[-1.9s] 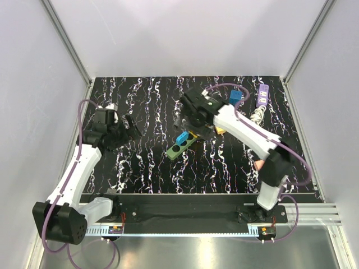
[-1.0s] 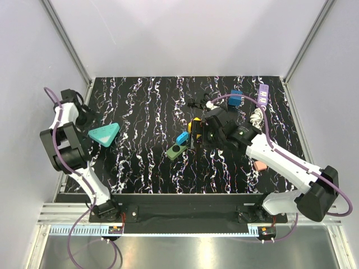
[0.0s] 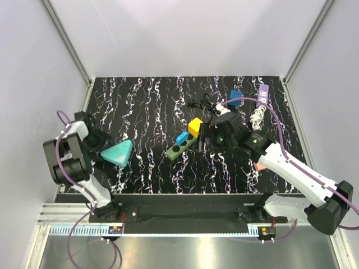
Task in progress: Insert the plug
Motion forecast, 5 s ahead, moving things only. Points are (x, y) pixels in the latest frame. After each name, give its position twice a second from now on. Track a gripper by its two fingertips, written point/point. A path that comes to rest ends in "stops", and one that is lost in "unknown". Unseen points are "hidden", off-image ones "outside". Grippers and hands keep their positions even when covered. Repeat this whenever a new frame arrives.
teal triangular power strip: (118, 153) (128, 159) (135, 163) (135, 163) (134, 161) (140, 154) (146, 147) (149, 144) stops
blue cube plug adapter: (236, 98) (236, 98) (236, 98) (236, 98) (236, 98) (236, 98) (236, 98) (236, 98) (236, 98) (237, 97) (194, 96)
robot's left gripper: (103, 160)/(113, 146) (120, 168)/(129, 152) (107, 142)/(119, 129) (105, 139)/(120, 126) (105, 139)/(120, 127) (113, 143)/(128, 133) (121, 138)/(139, 132) (125, 135)/(143, 131) (126, 136)/(144, 131) (132, 134)/(148, 129) (150, 110)/(158, 103)
robot's right gripper: (194, 147)/(212, 147) (205, 149)/(222, 152) (164, 162)/(177, 168) (143, 161)/(153, 168) (142, 161)/(146, 163) (152, 139)/(160, 140) (199, 97)/(216, 100) (226, 94)/(243, 97) (232, 97)/(244, 98) (232, 93)/(243, 95) (199, 103)/(210, 93)

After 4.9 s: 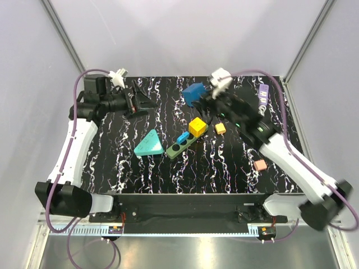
blue cube plug adapter: (194, 94) (192, 107) (193, 100) (194, 91) (195, 89) (193, 90) (179, 98) (156, 110) (143, 128) (140, 133) (138, 131)
robot's left gripper: (148, 112)/(158, 106) (165, 116)/(164, 111) (180, 113)/(174, 106) (189, 104)/(182, 94) (192, 96)/(186, 86) (193, 94)/(190, 87) (182, 99)/(181, 92) (142, 97)/(153, 103) (140, 121)/(143, 134) (146, 126)/(144, 138) (129, 124)/(132, 135)
robot's right gripper: (194, 100)/(206, 92) (194, 118)/(203, 102) (191, 118)/(201, 102) (192, 103)/(205, 89) (194, 98)/(208, 87) (188, 100)/(202, 89) (191, 119)/(208, 102) (205, 148)/(218, 131) (193, 159)/(202, 146) (194, 161)/(203, 149) (185, 159)/(195, 155)

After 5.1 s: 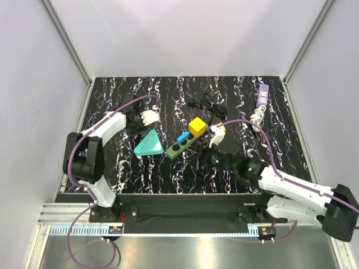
blue cube plug adapter: (138, 128) (141, 136) (136, 144) (137, 145) (139, 146) (139, 146) (142, 138) (147, 138) (147, 137) stops
robot's left gripper: (129, 122)/(134, 133) (136, 129)/(143, 139) (127, 136)/(134, 146) (127, 138)/(134, 148) (131, 149)/(138, 160) (139, 139)/(141, 153) (142, 130)/(142, 142) (146, 131)/(145, 142) (147, 130)/(146, 141) stops
robot's right gripper: (186, 159)/(197, 156) (193, 158)/(204, 155) (198, 158)/(208, 156) (198, 160)/(208, 158) (199, 161)/(209, 159) (199, 163)/(209, 161) (198, 164)/(209, 161) stops

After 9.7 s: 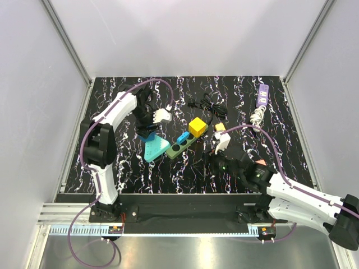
blue cube plug adapter: (148, 135) (149, 135) (149, 136) (150, 136) (149, 136) (151, 125) (164, 110) (178, 113) (180, 118) (181, 125) (182, 131)
robot's left gripper: (148, 129)/(147, 139) (149, 129)/(148, 139) (152, 130)/(150, 141) (152, 131)/(151, 141) (155, 131)/(154, 141) (149, 121)/(151, 131) (165, 98)/(171, 104) (180, 110)/(181, 111) (185, 116)/(185, 116) (184, 124)/(186, 127) (184, 133)/(184, 135)
robot's right gripper: (194, 165)/(206, 159) (194, 165)/(206, 159) (193, 165)/(205, 160) (192, 166)/(204, 160) (192, 166)/(203, 160) (188, 158)/(201, 152) (189, 140)/(205, 125) (181, 127)/(196, 106) (175, 128)/(187, 107) (178, 136)/(186, 119) (179, 143)/(185, 126)

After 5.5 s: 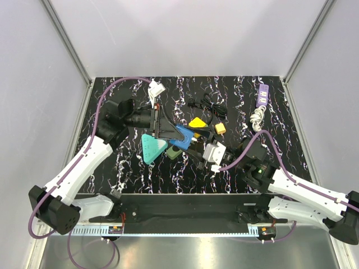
blue cube plug adapter: (182, 137) (182, 135) (180, 131) (163, 134) (150, 138) (144, 139) stops
robot's left gripper: (183, 133)/(184, 136) (183, 135)/(183, 138) (180, 132)/(180, 134) (154, 124)/(159, 135) (146, 131)/(148, 143) (142, 134)/(142, 145) (140, 131)/(141, 142) (141, 131)/(141, 141) (142, 131)/(142, 141) stops
robot's right gripper: (179, 144)/(185, 127) (180, 143)/(186, 126) (180, 149)/(189, 125) (191, 153)/(204, 132) (200, 149)/(215, 132) (202, 146)/(218, 133) (202, 148)/(218, 136) (201, 149)/(216, 137) (202, 149)/(217, 136) (203, 148)/(219, 136) (205, 148)/(222, 137)

